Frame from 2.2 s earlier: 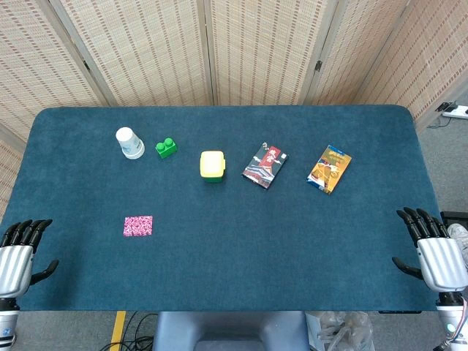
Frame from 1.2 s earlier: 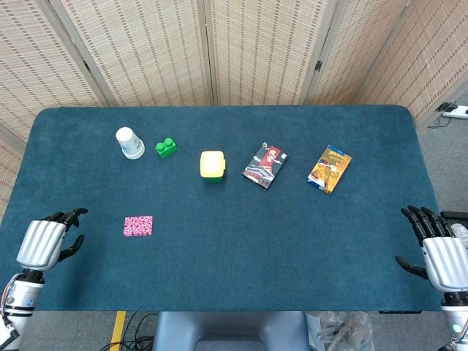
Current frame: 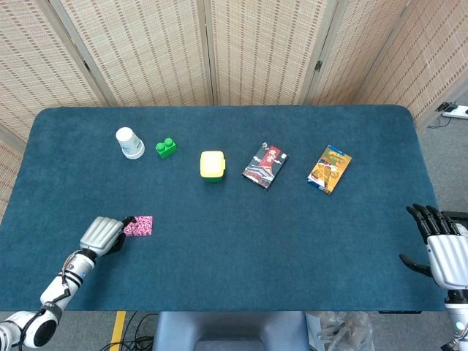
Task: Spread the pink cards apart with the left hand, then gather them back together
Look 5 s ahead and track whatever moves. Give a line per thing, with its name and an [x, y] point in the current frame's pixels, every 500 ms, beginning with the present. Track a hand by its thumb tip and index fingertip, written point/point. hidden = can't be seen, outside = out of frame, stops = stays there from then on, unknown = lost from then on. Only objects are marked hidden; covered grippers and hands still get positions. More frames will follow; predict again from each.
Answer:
pink patterned card: [138, 226] [138, 226] [138, 232] [137, 234] [137, 235] [137, 238] stops
pink patterned card: [138, 226] [138, 226] [137, 237] [137, 240] [137, 241] [136, 245] stops
left robot hand: [124, 235]/[135, 222] [125, 237]/[137, 224] [124, 250]/[135, 242] [126, 245]/[136, 237] [128, 238]/[138, 228] [128, 244]/[138, 235] [123, 248]/[133, 238] [124, 242]/[134, 233] [131, 244]/[141, 236] [148, 246]/[158, 236] [127, 243]/[137, 234]
right robot hand: [400, 255]/[407, 208] [400, 255]/[406, 208] [402, 257]/[409, 209] [403, 258]/[410, 209] [404, 258]/[411, 210] [404, 258]/[411, 210] [404, 259]/[412, 211] [406, 260]/[414, 212] stops

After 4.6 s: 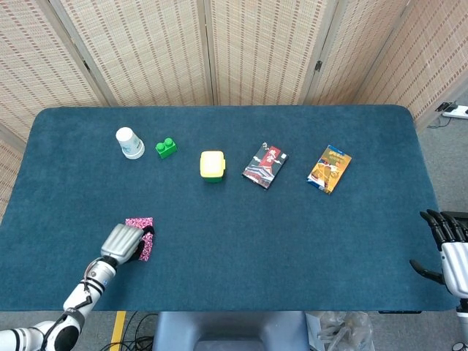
pink patterned card: [138, 241] [138, 241] [143, 242] [148, 245] [149, 246] [149, 246] [149, 246] [154, 248] [159, 250] stops
pink patterned card: [135, 249] [135, 249] [136, 250] [136, 251] [136, 252] [136, 252] [136, 252] [135, 254] [135, 256] stops
left robot hand: [143, 242]/[153, 233] [124, 243]/[133, 234] [129, 245]/[137, 236] [144, 251]/[153, 242] [137, 242]/[146, 233] [124, 246]/[135, 239] [125, 246]/[135, 239] [130, 251]/[139, 243] [135, 255]/[144, 248] [140, 256]/[149, 249] [127, 237]/[134, 221]

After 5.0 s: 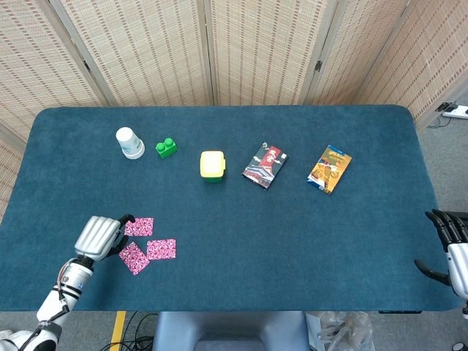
pink patterned card: [139, 227] [139, 227] [139, 227] [139, 227] [139, 227] [139, 227] [140, 226] [141, 228] [141, 240] [137, 252] [139, 258]
left robot hand: [127, 237]/[134, 221] [132, 236]/[140, 216] [136, 236]/[145, 214] [137, 238]/[146, 215] [137, 238]/[144, 216] [137, 238]/[144, 217] [138, 237]/[144, 217] [138, 239]/[144, 218] [135, 250]/[145, 229] [130, 262]/[145, 243] [131, 267]/[148, 249]

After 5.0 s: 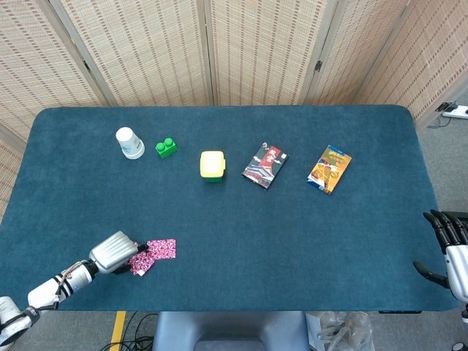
left robot hand: [131, 267]/[148, 249] [124, 265]/[141, 249] [122, 264]/[140, 249] [125, 264]/[145, 245] [139, 261]/[156, 240] [152, 263]/[167, 238] [157, 265]/[171, 238] [159, 269]/[172, 241] [155, 266]/[170, 241] [153, 264]/[169, 241] [155, 261]/[169, 241]
right robot hand: [414, 263]/[424, 214] [412, 264]/[422, 215] [412, 264]/[422, 215] [414, 265]/[424, 216] [416, 266]/[427, 217] [418, 266]/[430, 217] [420, 265]/[431, 216] [421, 264]/[433, 216] stops

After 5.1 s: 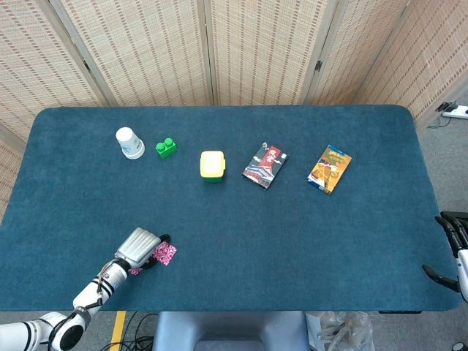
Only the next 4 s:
pink patterned card: [161, 251] [161, 251] [157, 252] [137, 253] [133, 260] stops
left robot hand: [156, 260]/[169, 241] [156, 260]/[169, 241] [152, 260]/[165, 242] [132, 261]/[146, 243] [126, 269]/[141, 252] [126, 268]/[142, 251] [126, 268]/[143, 250] [122, 258]/[140, 232] [95, 231]/[99, 202]
right robot hand: [423, 265]/[436, 217] [423, 265]/[435, 217] [423, 265]/[435, 217] [418, 266]/[429, 218] [417, 267]/[428, 218] [418, 267]/[429, 218] [419, 267]/[430, 219] [420, 266]/[431, 217] [414, 261]/[421, 215]

